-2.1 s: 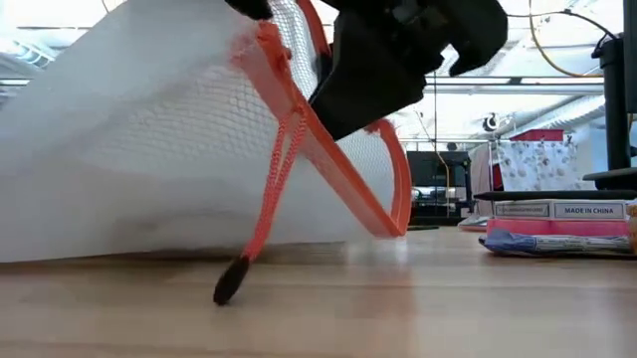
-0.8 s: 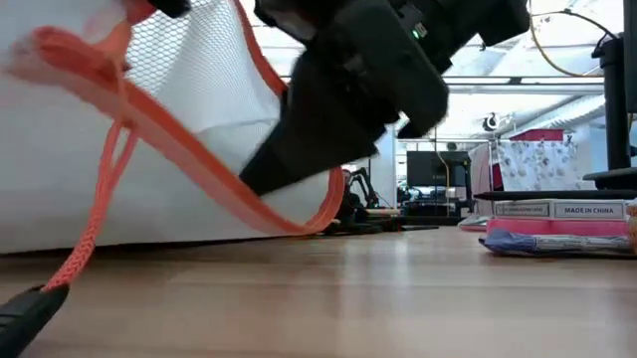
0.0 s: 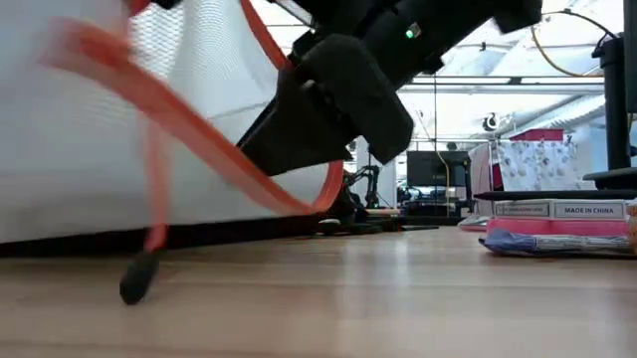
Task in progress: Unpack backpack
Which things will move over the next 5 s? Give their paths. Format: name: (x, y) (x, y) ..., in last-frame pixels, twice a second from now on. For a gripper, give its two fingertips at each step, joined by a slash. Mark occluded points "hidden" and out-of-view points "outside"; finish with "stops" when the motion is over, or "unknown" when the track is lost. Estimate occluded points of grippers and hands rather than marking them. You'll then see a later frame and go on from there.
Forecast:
white mesh pouch with orange zipper: (154, 119) (150, 111) (146, 108) (147, 118) (146, 127) (145, 133) (128, 137) (136, 139) (146, 138) (157, 137) (152, 138)
left gripper: (167, 9)/(179, 2) (164, 0)/(176, 0) (177, 0)/(189, 0) (166, 0)/(178, 0) (168, 0)/(179, 0) (181, 0)/(193, 0) (184, 0)/(196, 0) (170, 0)/(182, 0) (160, 0)/(172, 0) (154, 0)/(166, 0) (155, 0)/(167, 0)
right gripper: (217, 179)/(211, 167) (224, 167)/(218, 152) (227, 174)/(219, 157) (227, 188)/(220, 171) (226, 192)/(218, 174) (224, 188)/(212, 168) (145, 253)/(140, 228) (178, 230)/(172, 211) (201, 206)/(196, 192) (217, 181)/(213, 173) (151, 132)/(148, 122)

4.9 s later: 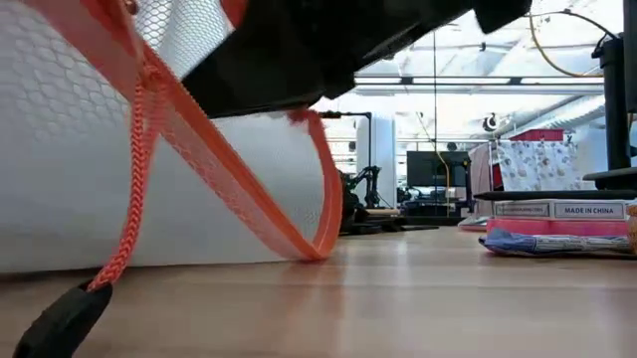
white mesh pouch with orange zipper: (157, 137) (129, 141) (129, 141) (129, 139) (159, 137) (164, 135) (181, 137) (194, 141) (194, 141) (193, 141) (189, 143)
translucent white packet with dark contents: hidden hidden hidden hidden (154, 187) (199, 187) (306, 209) (398, 273) (398, 273) (397, 272) (392, 265)
black pen: hidden hidden hidden hidden hidden hidden hidden (174, 260) (174, 260) (172, 259) (159, 255)
right gripper: (157, 114)/(154, 104) (127, 204)/(121, 191) (124, 224)/(119, 207) (137, 221)/(133, 207) (242, 158)/(213, 132) (289, 165)/(260, 149) outside outside (512, 168)/(460, 181) (456, 187)/(439, 195) (436, 227)/(417, 223)

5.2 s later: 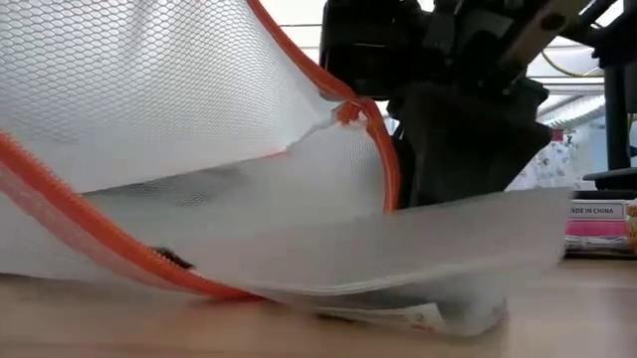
white mesh pouch with orange zipper: (187, 143) (189, 143) (192, 142) (194, 141) (194, 141) (194, 141) (196, 141) (203, 139) (209, 137) stops
translucent white packet with dark contents: (390, 263) (472, 220) (553, 177) (635, 134) hidden hidden hidden hidden hidden hidden hidden
black pen: (154, 254) (178, 255) (201, 257) (224, 259) hidden hidden hidden hidden hidden hidden hidden
left gripper: outside outside outside outside outside outside outside outside (238, 18)/(251, 10) (244, 24)/(256, 15) (248, 27)/(261, 18)
right gripper: (428, 244)/(408, 234) (498, 199)/(484, 191) (567, 154)/(561, 148) (635, 109)/(635, 104) outside outside outside outside (394, 97)/(387, 87) (361, 122)/(352, 110) (347, 148)/(340, 138)

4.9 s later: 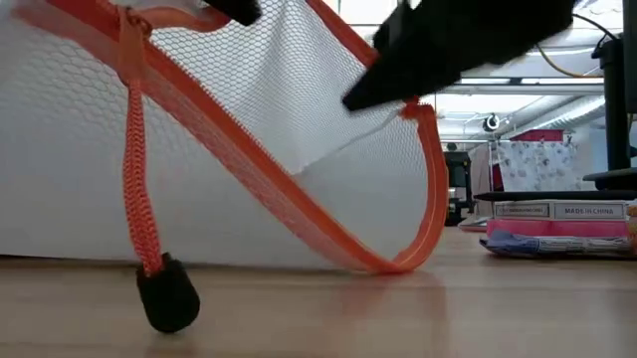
white mesh pouch with orange zipper: (211, 137) (205, 140) (198, 143) (192, 145) (189, 147) (192, 146) (200, 144) (205, 143) (197, 152) stops
black pen: hidden hidden hidden hidden (276, 254) (285, 243) (335, 190) (444, 115) (548, 106) (551, 114) (559, 139)
left gripper: (247, 26)/(260, 17) (249, 28)/(262, 19) (249, 28)/(262, 19) (249, 29)/(262, 20) (250, 29)/(263, 20) (249, 28)/(262, 20) (249, 29)/(261, 20) (247, 38)/(260, 29) (234, 65)/(247, 56) stops
right gripper: (349, 111)/(342, 100) (321, 174)/(314, 164) (304, 207)/(296, 195) (305, 240)/(285, 227) (317, 260)/(287, 249) (327, 247)/(311, 237) (390, 196)/(379, 185) (499, 121)/(489, 109) (599, 101)/(588, 95) (587, 112)/(575, 105) (593, 139)/(579, 133)

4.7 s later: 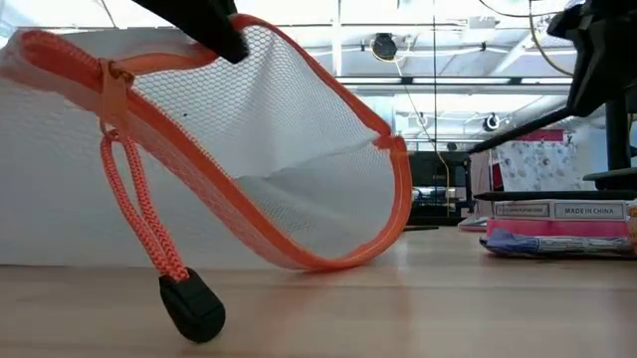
black pen: (552, 117) (563, 153) (566, 172) (564, 177) (564, 189) (565, 195) (567, 195) (575, 212) (591, 224) (602, 231) (602, 231)
left gripper: (235, 64)/(248, 55) (235, 63)/(248, 54) (235, 63)/(248, 54) (235, 63)/(248, 54) (235, 63)/(248, 54) (235, 63)/(248, 54) (235, 63)/(248, 54) (236, 63)/(249, 54) (236, 63)/(249, 54) (239, 61)/(252, 52) (247, 59)/(260, 50)
right gripper: (582, 116)/(569, 109) (599, 154)/(585, 148) (603, 174)/(589, 169) (602, 180)/(589, 173) (608, 192)/(596, 185) (614, 196)/(597, 190) (617, 143)/(588, 145) (604, 113)/(579, 117) (602, 110)/(580, 115) (603, 104)/(581, 109) (580, 99)/(559, 106)

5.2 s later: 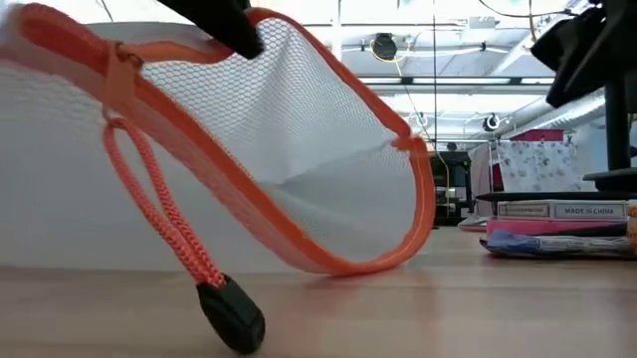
black pen: (602, 231) (602, 231) (602, 231) (602, 231) (602, 231) (602, 231) (602, 231) (598, 231) (591, 231) (581, 229) (561, 217)
right gripper: (570, 97)/(550, 105) (615, 121)/(591, 127) (635, 159)/(635, 157) (635, 174)/(635, 171) (635, 199)/(635, 194) (635, 224)/(635, 219) (635, 233)/(635, 227) (635, 236)/(635, 230) (635, 236)/(635, 229) (635, 233)/(635, 226) (635, 221)/(634, 214)

